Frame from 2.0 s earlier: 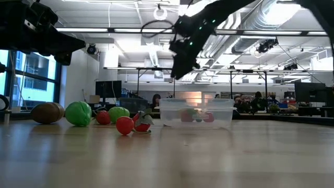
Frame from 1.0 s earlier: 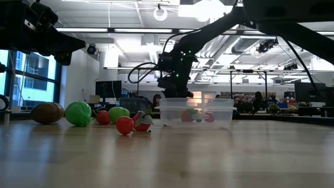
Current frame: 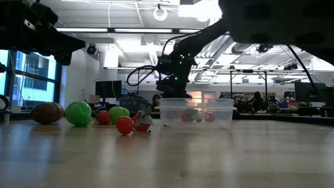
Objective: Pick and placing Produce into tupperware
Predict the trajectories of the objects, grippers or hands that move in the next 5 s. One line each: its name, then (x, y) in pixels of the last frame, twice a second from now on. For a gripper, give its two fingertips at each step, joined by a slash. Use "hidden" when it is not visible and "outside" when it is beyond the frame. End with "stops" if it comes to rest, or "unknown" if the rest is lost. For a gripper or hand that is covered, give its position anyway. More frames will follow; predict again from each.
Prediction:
red strawberry with leaves: hidden hidden hidden hidden (176, 85) (194, 80) (210, 108) (211, 111) (212, 114) stops
robot's right gripper: (166, 114)/(173, 116) (167, 115)/(172, 115) (166, 118)/(170, 119) (167, 118)/(171, 119) (174, 87)/(177, 89) (197, 83)/(198, 85) (214, 111)/(214, 111) (211, 114)/(211, 115) (209, 100)/(208, 100) (209, 14)/(210, 22) (176, 48)/(174, 56)

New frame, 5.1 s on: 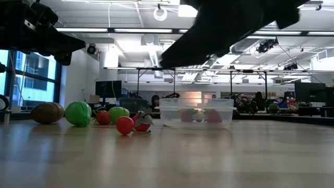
round red fruit: (125, 125) (125, 125) (125, 125) (125, 125) (125, 125) (125, 125) (137, 103) (164, 80) (179, 98) (180, 105) (181, 109)
robot's right gripper: (164, 60)/(162, 66) (124, 113)/(124, 111) (127, 126)/(127, 123) (128, 132)/(127, 129) (126, 131)/(125, 129) (125, 130)/(124, 128) (122, 97)/(122, 96) (176, 78)/(175, 77) (181, 101)/(180, 101) (183, 110)/(182, 110) (183, 113)/(182, 113)

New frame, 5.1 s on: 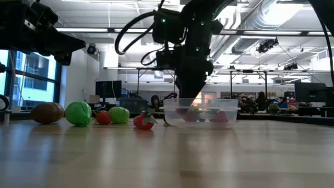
clear plastic tupperware: (201, 113) (201, 113) (201, 113) (201, 113) (203, 113) (206, 113) stops
red strawberry with leaves: (218, 116) (218, 116) (218, 116) (218, 116) (221, 116) (224, 116) (227, 116) stops
round red fruit: (182, 110) (181, 116) (178, 116) (176, 117) (179, 117) (182, 118) (185, 118) stops
robot's right gripper: (183, 113)/(182, 113) (184, 113)/(182, 113) (174, 73)/(174, 74) (165, 80)/(166, 83) (167, 104)/(166, 106) (170, 111)/(169, 112) (166, 112)/(165, 112) (166, 112)/(165, 112) (169, 120)/(168, 120) stops

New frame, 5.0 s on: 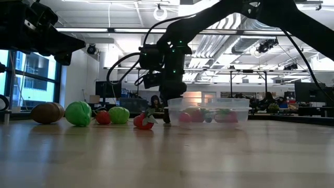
dark blackberry: (168, 119) (167, 105) (182, 88) (201, 85) (213, 107) (212, 110) (213, 115) (213, 118) stops
robot's left gripper: (85, 45)/(85, 45) (85, 45)/(85, 45) (85, 45)/(85, 44) (85, 45)/(85, 45) (85, 45)/(85, 45) (85, 45)/(85, 45) (85, 45)/(85, 44) (85, 45)/(85, 45) (85, 44)/(85, 44) (86, 46)/(86, 46) (85, 25)/(85, 24)
robot's right gripper: (168, 120)/(168, 120) (167, 106)/(167, 106) (181, 80)/(181, 81) (202, 84)/(202, 85) (212, 111)/(212, 111) (211, 111)/(211, 111) (212, 91)/(211, 92) (229, 46)/(228, 48) (256, 30)/(255, 31) stops

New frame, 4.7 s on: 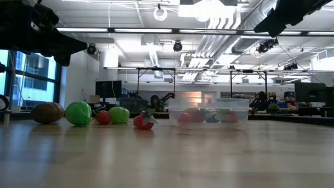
small dark red berry: hidden hidden hidden hidden hidden hidden hidden hidden (129, 80) (159, 87) (184, 96)
robot's left gripper: (87, 47)/(87, 46) (80, 26)/(80, 26) (81, 56)/(80, 56) (98, 86)/(94, 86) (88, 110)/(84, 111) (87, 119)/(83, 120) (87, 119)/(85, 120) (89, 119)/(88, 119) (133, 83)/(132, 82) (181, 70)/(178, 69) (182, 105)/(180, 105)

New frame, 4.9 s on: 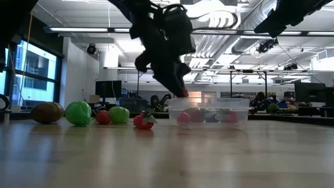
small dark red berry: (184, 93) (183, 109) (185, 115) stops
robot's left gripper: (184, 99)/(182, 99) (182, 109)/(180, 109) (184, 108)/(179, 109) (169, 91)/(167, 92) (129, 72)/(130, 74) (119, 98)/(122, 99) (116, 105)/(119, 105) (115, 105)/(125, 104) (113, 112)/(125, 112) (114, 115)/(124, 115) (115, 120)/(121, 120)

